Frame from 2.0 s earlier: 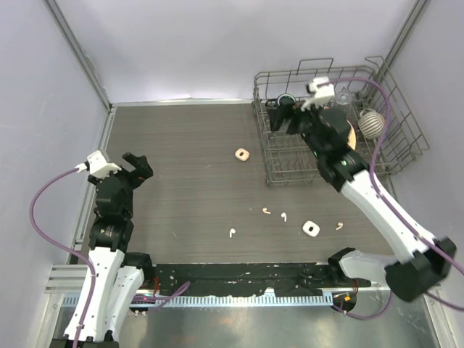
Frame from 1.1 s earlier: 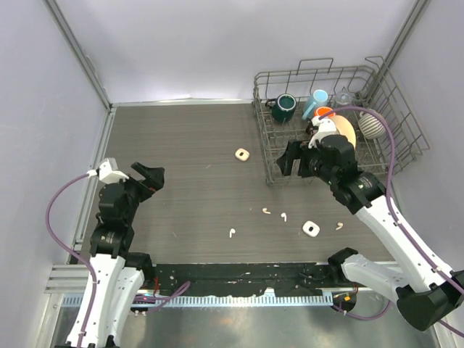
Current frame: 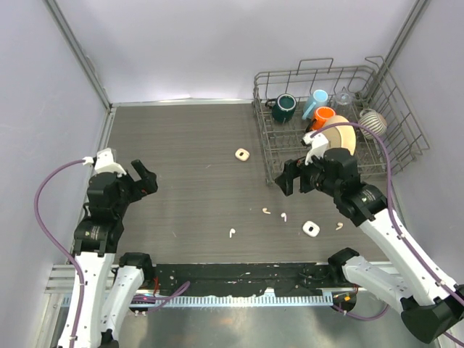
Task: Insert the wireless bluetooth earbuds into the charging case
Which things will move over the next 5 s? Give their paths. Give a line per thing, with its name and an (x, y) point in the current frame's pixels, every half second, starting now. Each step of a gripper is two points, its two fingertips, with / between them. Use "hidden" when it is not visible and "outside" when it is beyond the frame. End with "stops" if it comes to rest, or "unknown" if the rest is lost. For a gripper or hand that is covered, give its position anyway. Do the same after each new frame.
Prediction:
robot's right gripper: (277, 180)/(298, 170) (278, 192)/(299, 182) (294, 190)/(319, 179) (308, 222)/(326, 203) (313, 239)/(325, 215) (313, 242)/(321, 218) (310, 235)/(319, 213) (309, 235)/(318, 213) (311, 239)/(318, 217) (310, 240)/(317, 219) (308, 239)/(313, 226)

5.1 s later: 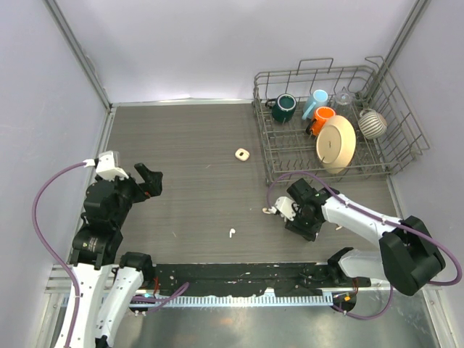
robot's left gripper: (135, 178)/(161, 172) (134, 178)/(160, 172) (136, 179)/(161, 172) (140, 179)/(164, 171) (154, 175)/(175, 169) (176, 183)/(192, 182) (186, 188)/(198, 188) (195, 196)/(206, 197) (201, 201)/(213, 203) (209, 204)/(219, 207) (217, 207)/(222, 209)
robot's right gripper: (308, 238)/(312, 227) (306, 230)/(311, 219) (296, 219)/(301, 207) (281, 214)/(286, 202) (247, 205)/(252, 191) (215, 206)/(221, 193) (213, 214)/(218, 200) stops

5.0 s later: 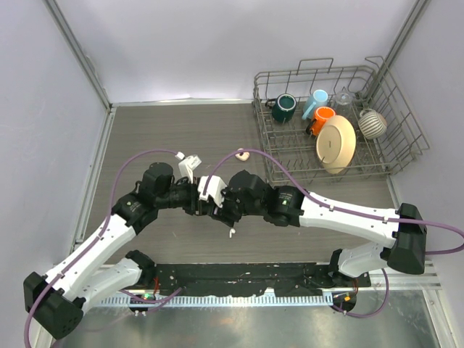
white charging case: hidden hidden (199, 185) (191, 174) (175, 178) (186, 182) (197, 187) (201, 184) (203, 183) stops
robot's left gripper: (217, 207)/(222, 209) (214, 202)/(219, 203) (198, 182)/(204, 184) (189, 173)/(195, 172) (174, 177)/(181, 176) (182, 177)/(188, 178) (198, 185)/(203, 189) (203, 178)/(208, 184) stops
robot's right gripper: (213, 214)/(217, 200) (211, 212)/(219, 193) (227, 188)/(250, 175) (230, 174)/(254, 171) (222, 175)/(245, 171) (205, 186)/(222, 182) (214, 175)/(225, 185) (206, 175)/(212, 191) (202, 175)/(203, 187) (203, 177)/(204, 190) (205, 180)/(206, 191)

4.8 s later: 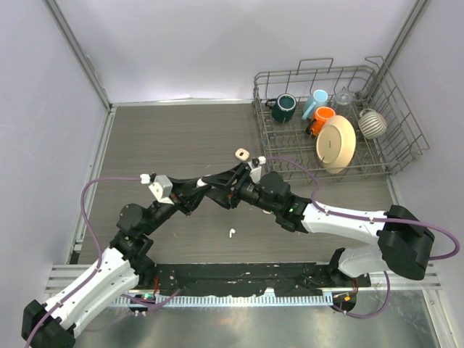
white charging case: (204, 182) (204, 183) (203, 182) (203, 181) (203, 182) (204, 183) (204, 183) (204, 186) (202, 190) (198, 192) (200, 194)
robot's left gripper: (205, 178)/(210, 184) (205, 179)/(209, 185) (204, 178)/(209, 184) (204, 178)/(209, 183) (201, 177)/(212, 190) (203, 180)/(210, 188) (203, 180)/(209, 187) (205, 180)/(209, 185) (203, 187)/(207, 192) (195, 188)/(200, 195) (200, 190)/(205, 197)
robot's right gripper: (203, 179)/(204, 190) (208, 176)/(208, 190) (207, 176)/(207, 188) (206, 177)/(205, 188) (207, 178)/(206, 189) (207, 178)/(206, 189) (207, 178)/(206, 189) (207, 177)/(206, 188) (210, 181)/(213, 192) (213, 191)/(226, 189) (210, 203)/(223, 198)

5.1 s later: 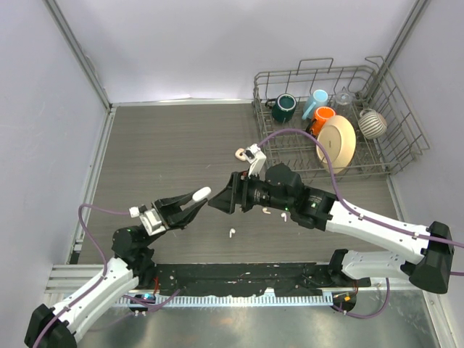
white charging case: (202, 194) (204, 197) (204, 201) (203, 200) (206, 194) (211, 187) (197, 201) (204, 198) (201, 200) stops
robot's left gripper: (202, 191)/(206, 198) (205, 196)/(209, 203) (207, 201)/(210, 209) (205, 199)/(209, 207) (203, 199)/(207, 206) (212, 188)/(215, 196) (198, 199)/(202, 208) (206, 198)/(209, 206) (203, 199)/(206, 207) stops
robot's right gripper: (209, 202)/(222, 197) (207, 200)/(220, 196) (204, 194)/(217, 190) (213, 182)/(226, 179) (247, 172)/(266, 172) (285, 192)/(300, 193) (281, 206)/(293, 207) (280, 208)/(290, 208) (277, 206)/(288, 206) (278, 207)/(291, 207) (279, 211)/(291, 211)

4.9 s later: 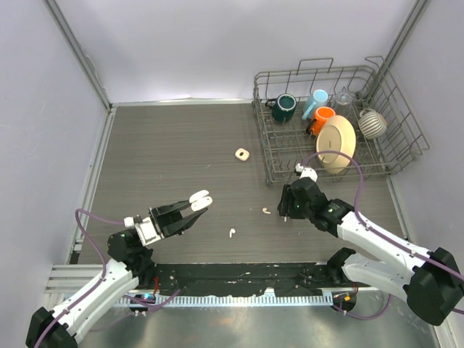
robot's right gripper: (279, 208)/(291, 209) (280, 215)/(291, 215) (280, 213)/(291, 213) (281, 214)/(289, 214) (282, 214)/(286, 214) (274, 223)/(280, 224) (271, 222)/(282, 220) (271, 224)/(280, 222) stops

